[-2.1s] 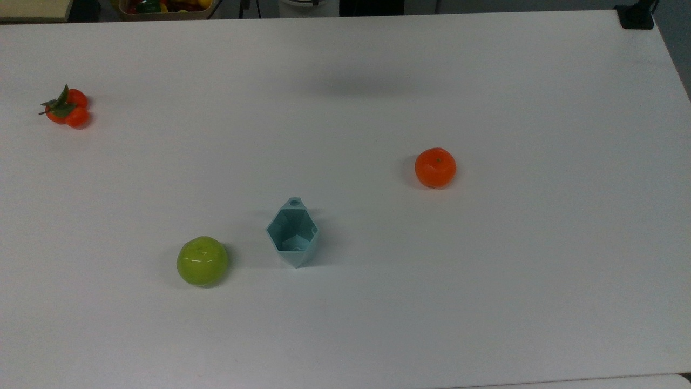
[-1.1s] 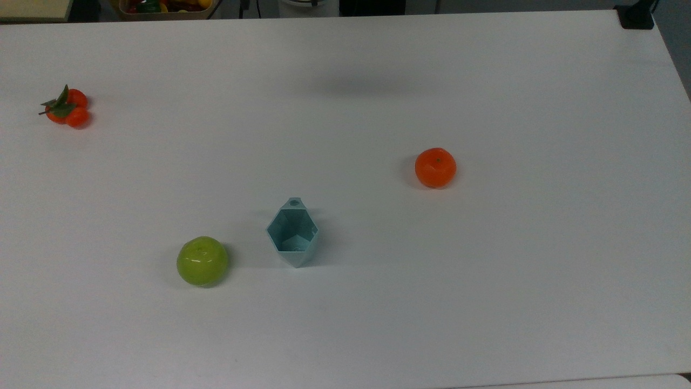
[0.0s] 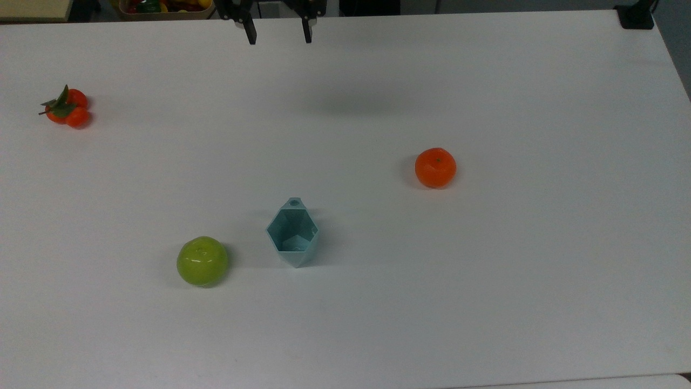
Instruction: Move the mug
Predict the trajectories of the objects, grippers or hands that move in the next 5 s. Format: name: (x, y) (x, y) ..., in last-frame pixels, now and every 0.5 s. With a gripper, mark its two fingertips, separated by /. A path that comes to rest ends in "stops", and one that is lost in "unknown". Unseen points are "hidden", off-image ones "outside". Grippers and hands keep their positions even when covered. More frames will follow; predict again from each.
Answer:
black two-finger gripper: (253, 43)/(309, 42) (251, 91)/(302, 94) (258, 132)/(302, 136) (262, 167)/(304, 172) (277, 189)/(317, 193) (280, 202)/(318, 205) (281, 212)/(315, 215) (283, 215)/(312, 218) (286, 216)/(308, 219) (287, 215)/(305, 218) (285, 213)/(303, 216)

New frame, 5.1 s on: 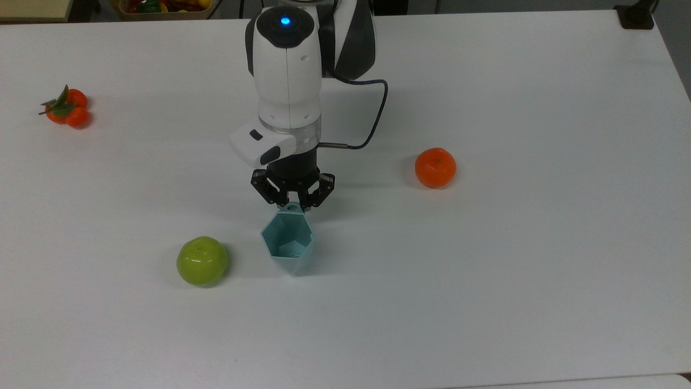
light blue hexagonal mug: (288, 239) (272, 209) (256, 151) (253, 93) (251, 66) (246, 80) (247, 94) (249, 97) stops
black two-finger gripper: (284, 213)/(302, 215) (269, 177)/(293, 179) (253, 119)/(278, 121) (244, 61)/(270, 62) (237, 36)/(261, 35) (234, 54)/(255, 53) (236, 68)/(256, 67) (236, 74)/(261, 73) (233, 76)/(268, 75) (216, 50)/(270, 45) outside

